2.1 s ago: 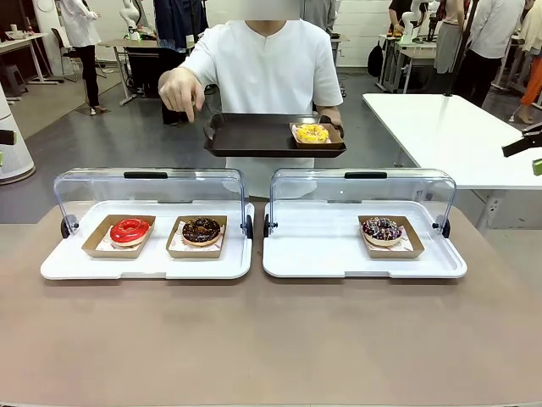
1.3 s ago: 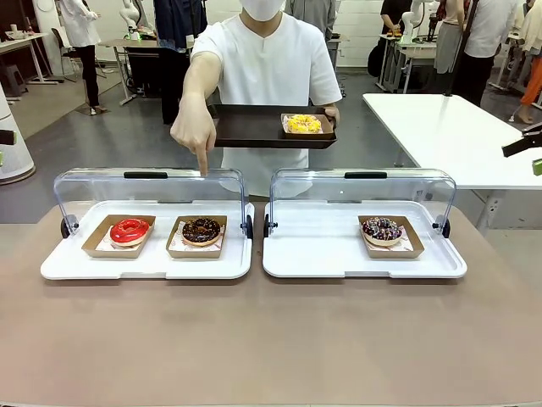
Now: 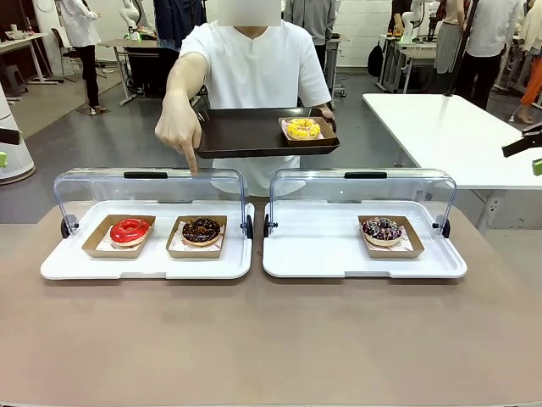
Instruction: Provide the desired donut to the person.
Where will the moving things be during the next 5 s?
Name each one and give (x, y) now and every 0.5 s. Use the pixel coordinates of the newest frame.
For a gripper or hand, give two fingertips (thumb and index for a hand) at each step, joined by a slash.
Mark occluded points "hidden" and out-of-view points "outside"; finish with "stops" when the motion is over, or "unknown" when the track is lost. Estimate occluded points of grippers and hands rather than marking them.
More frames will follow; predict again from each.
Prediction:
robot's left gripper: (7, 161)/(21, 140) (77, 185)/(97, 161) (119, 237)/(136, 213) (131, 255)/(146, 230) (129, 252)/(144, 227) (137, 254)/(154, 229) (150, 257)/(166, 231) (160, 265)/(175, 239) (166, 268)/(180, 242) (167, 268)/(180, 243) (174, 261)/(178, 253)

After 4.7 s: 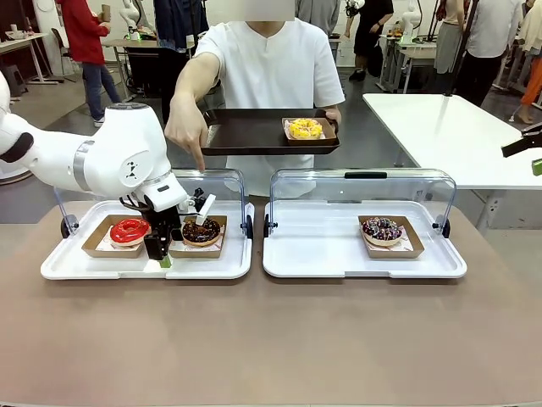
chocolate donut in brown paper box: (197, 236) (197, 236) (200, 235) (202, 237) (191, 215) (182, 187) (175, 165) (175, 165) (175, 165) (178, 151) (193, 128)
black serving tray: (269, 132) (269, 132) (270, 133) (271, 134) (267, 138) (265, 137) (263, 137) (261, 142) (260, 146) stops
yellow donut in brown paper box: (308, 131) (309, 132) (311, 132) (313, 134) (308, 138) (308, 136) (308, 136) (309, 141) (310, 146) stops
hand on the left: (204, 145)/(202, 172) (204, 145)/(202, 172) (207, 137)/(204, 161) (190, 113)/(184, 128) (208, 121)/(203, 139) (205, 122)/(198, 139) (201, 123)/(193, 139) (198, 125)/(190, 141) (196, 128)/(187, 143) stops
hand on the right: (328, 114)/(334, 127) (329, 114)/(335, 128) (329, 115)/(335, 128) (332, 118)/(337, 131) (328, 120)/(333, 135) (327, 119)/(333, 133) (327, 119)/(334, 133) (329, 122)/(336, 137) (330, 126)/(338, 141) stops
robot's left gripper: (167, 267)/(179, 243) (172, 263)/(180, 247) (176, 257)/(178, 254) (176, 255)/(177, 255) (162, 227)/(163, 227) (137, 190)/(137, 190) (138, 171)/(139, 171) (139, 171)/(139, 171) (139, 171)/(139, 171) (140, 163)/(140, 163) (162, 129)/(162, 129)

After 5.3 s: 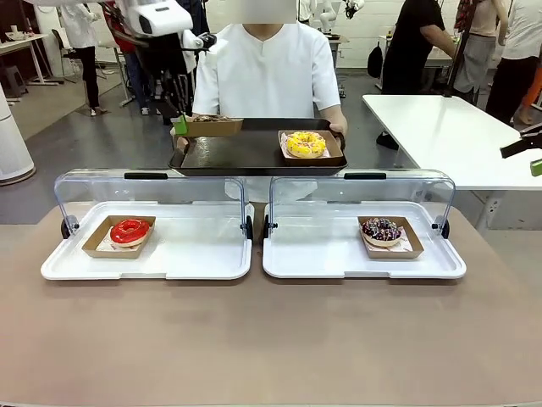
chocolate donut in brown paper box: (209, 126) (215, 133) (217, 139) (216, 142) (214, 142) (211, 142) (213, 139) (220, 134) (241, 128) (280, 125) (335, 122)
black serving tray: (258, 148) (257, 148) (255, 147) (254, 147) (253, 146) (250, 146) (252, 143) (258, 139) (277, 130) (308, 126) (350, 120)
yellow donut in brown paper box: (310, 148) (308, 148) (307, 147) (306, 147) (304, 146) (301, 145) (302, 142) (306, 138) (320, 127) (347, 118) (380, 109)
hand on the left: (191, 130)/(185, 145) (189, 131)/(183, 148) (187, 131)/(181, 149) (185, 131)/(180, 149) (183, 132)/(178, 149) (179, 132)/(176, 150) (186, 128)/(179, 146) (196, 122)/(187, 140) (211, 118)/(208, 136) (242, 121)/(248, 136) (296, 122)/(310, 135)
hand on the right: (331, 127)/(339, 142) (330, 127)/(337, 142) (328, 126)/(336, 141) (327, 125)/(335, 141) (326, 125)/(333, 141) (323, 125)/(331, 140) (324, 123)/(332, 138) (327, 119)/(334, 134) (334, 110)/(339, 121) (352, 104)/(352, 113) (378, 95)/(369, 103)
robot's left gripper: (183, 133)/(184, 132) (195, 143)/(196, 142) (192, 146)/(199, 135) (191, 143)/(201, 128) (189, 144)/(200, 128) (188, 143)/(199, 128) (143, 138)/(166, 122) (81, 177)/(110, 155) (81, 182)/(110, 159) (84, 178)/(110, 155) (44, 160)/(59, 136)

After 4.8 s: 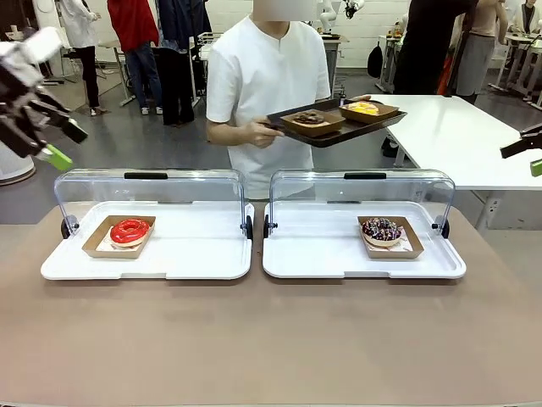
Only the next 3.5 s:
chocolate donut in brown paper box: (312, 123) (369, 120) (402, 123) (438, 132) (461, 144) (466, 147) (470, 149) (473, 151)
black serving tray: (332, 121) (376, 118) (402, 118) (429, 126) (449, 137) (455, 140) (461, 143) (464, 145)
yellow donut in brown paper box: (368, 111) (398, 106) (407, 107) (427, 114) (444, 125) (449, 128) (455, 131) (458, 133)
hand on the left: (272, 122)/(284, 135) (332, 121)/(351, 135) (377, 125)/(395, 137) (422, 139)/(435, 147) (451, 149)/(460, 159) (457, 152)/(465, 161) (464, 154)/(470, 163) (467, 156)/(473, 165)
hand on the right: (370, 97)/(362, 106) (390, 92)/(381, 99) (390, 92)/(385, 100) (404, 103)/(395, 109) (421, 113)/(413, 120) (427, 117)/(418, 123) (433, 121)/(423, 126) (436, 123)/(426, 128)
robot's left gripper: (70, 168)/(88, 143) (11, 181)/(28, 157) outside/(12, 193) outside/(12, 188) stops

